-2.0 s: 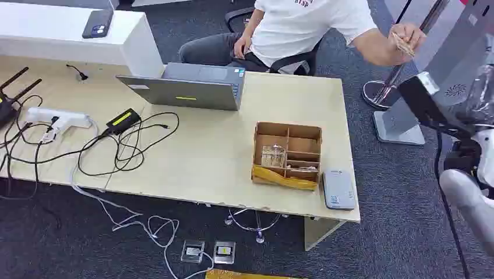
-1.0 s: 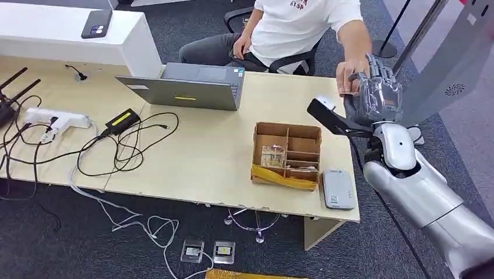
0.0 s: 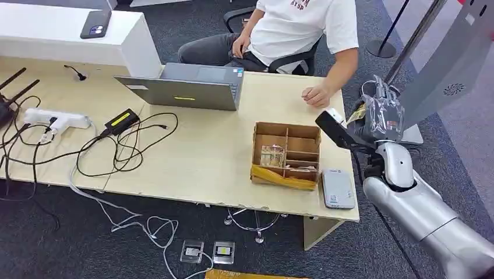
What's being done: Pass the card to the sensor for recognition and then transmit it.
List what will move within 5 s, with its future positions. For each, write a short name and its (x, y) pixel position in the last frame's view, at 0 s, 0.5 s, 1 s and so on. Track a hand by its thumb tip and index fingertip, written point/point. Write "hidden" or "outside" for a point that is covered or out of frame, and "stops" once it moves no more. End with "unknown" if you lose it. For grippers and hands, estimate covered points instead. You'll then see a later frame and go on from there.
yellow printed card: (358, 115) (383, 156) (368, 173) (341, 178) (337, 183) (343, 182) (347, 165) (350, 131) (342, 106) (328, 92) (303, 96)
robot hand: (360, 119)/(364, 100) (381, 160)/(384, 146) (366, 178)/(369, 163) (341, 183)/(338, 170) (337, 188)/(333, 176) (343, 187)/(340, 174) (346, 171)/(343, 158) (349, 138)/(346, 124) (343, 113)/(339, 98) (339, 101)/(338, 81) (338, 109)/(345, 76)
human hand on the right: (303, 95)/(305, 99) (300, 99)/(303, 104) (298, 103)/(301, 107) (299, 103)/(301, 107) (298, 103)/(301, 107) (298, 103)/(301, 107) (298, 102)/(301, 107) (302, 99)/(306, 104) (313, 93)/(317, 99) (315, 93)/(318, 98) (304, 99)/(303, 104)

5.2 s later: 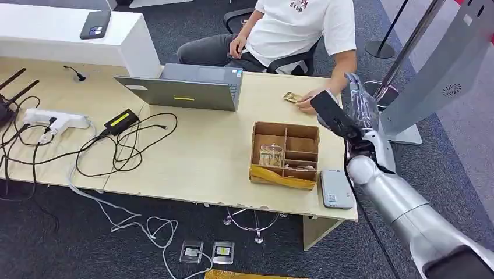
robot hand: (337, 113)/(347, 75) (320, 163)/(318, 121) (309, 176)/(316, 126) (300, 180)/(304, 136) (300, 186)/(303, 142) (307, 188)/(311, 146) (311, 189)/(316, 148) (309, 188)/(314, 147) (304, 186)/(310, 145) (301, 184)/(306, 144) (300, 178)/(302, 148)

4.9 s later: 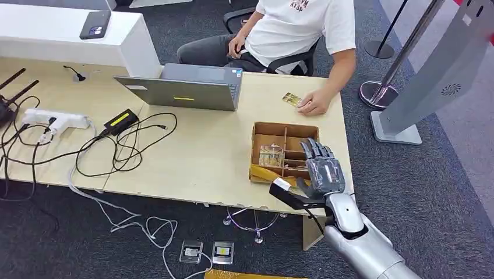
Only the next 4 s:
brownish card: (302, 168) (298, 166) (298, 163) (304, 149) (314, 117) (318, 91) (318, 80) hidden (312, 116)
robot hand: (299, 180)/(302, 143) (302, 171)/(304, 158) (304, 168)/(304, 156) (309, 153)/(310, 140) (319, 122)/(320, 107) (323, 96)/(323, 82) (323, 93)/(327, 64) (334, 107)/(352, 59) (354, 115)/(384, 68)
human hand on the left: (239, 52)/(237, 58) (239, 52)/(237, 58) (239, 52)/(237, 58) (239, 52)/(237, 58) (239, 52)/(237, 58) (239, 52)/(237, 58) (240, 52)/(238, 58) (246, 58)/(243, 63) (252, 66)/(248, 71)
human hand on the right: (299, 105)/(299, 111) (299, 105)/(299, 111) (299, 105)/(299, 111) (307, 98)/(306, 105) (316, 90)/(316, 101) (312, 91)/(313, 102) (317, 87)/(318, 95) (322, 92)/(324, 101) (319, 106)/(318, 113)

